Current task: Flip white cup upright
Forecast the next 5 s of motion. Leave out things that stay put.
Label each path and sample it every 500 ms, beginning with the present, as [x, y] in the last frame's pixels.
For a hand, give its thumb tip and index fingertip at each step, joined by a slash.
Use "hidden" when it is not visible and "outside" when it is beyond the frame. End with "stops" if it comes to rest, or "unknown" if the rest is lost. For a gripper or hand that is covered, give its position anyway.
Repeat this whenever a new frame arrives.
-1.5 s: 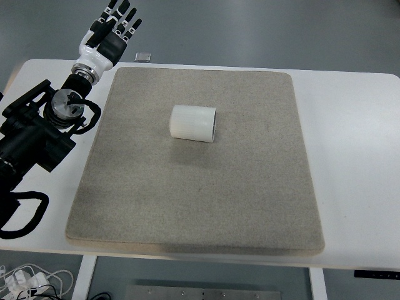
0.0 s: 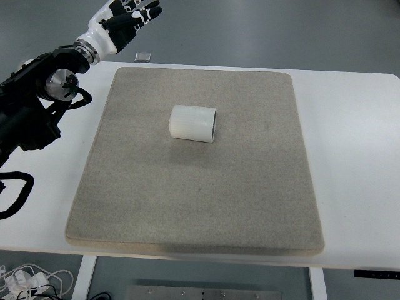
white cup: [193, 124] [193, 124] [193, 124] [193, 124] [193, 124] [193, 124] [193, 124] [191, 125] [195, 91] [188, 44] [177, 48]
black and white robot hand: [161, 9]/[141, 0] [189, 49]/[192, 10] [182, 105]/[206, 61] [179, 119]/[209, 82] [186, 128]/[217, 94] [191, 136]/[222, 103] [193, 142]/[223, 110] [194, 142]/[221, 115] [203, 103]/[219, 73] [194, 48]/[192, 17] [180, 51]/[178, 14]

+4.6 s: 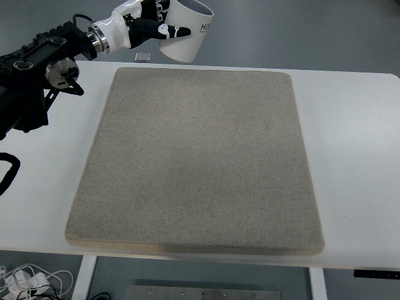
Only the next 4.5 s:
white cup: [186, 29] [174, 55] [180, 74] [183, 86] [187, 100] [188, 105] [188, 107] stops
black and white robot hand: [190, 32]/[182, 0] [175, 59]/[176, 20] [183, 78]/[182, 41] [189, 92]/[186, 56] [194, 106]/[190, 71] [197, 111]/[191, 73] [194, 107]/[187, 64] [176, 82]/[164, 42] [150, 43]/[128, 11] [135, 29]/[111, 2]

